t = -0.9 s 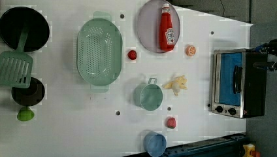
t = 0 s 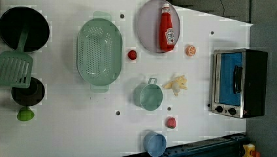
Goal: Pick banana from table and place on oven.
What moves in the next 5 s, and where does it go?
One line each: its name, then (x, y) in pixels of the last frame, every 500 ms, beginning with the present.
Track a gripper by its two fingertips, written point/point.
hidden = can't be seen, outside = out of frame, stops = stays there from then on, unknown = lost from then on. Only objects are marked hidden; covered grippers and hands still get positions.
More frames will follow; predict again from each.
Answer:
peeled toy banana: (176, 85) (176, 85) (176, 85) (176, 85) (177, 90) (177, 87) (192, 85) (236, 85) (252, 88) (261, 90) (270, 93)
black robot gripper: outside (217, 80)/(227, 97) (196, 78)/(206, 93) (182, 76)/(191, 90) (172, 84)/(181, 93) (174, 83)/(181, 89) (190, 80)/(197, 87) (234, 78)/(244, 89) (250, 80)/(260, 92) (258, 84)/(267, 94) (267, 87)/(275, 97)

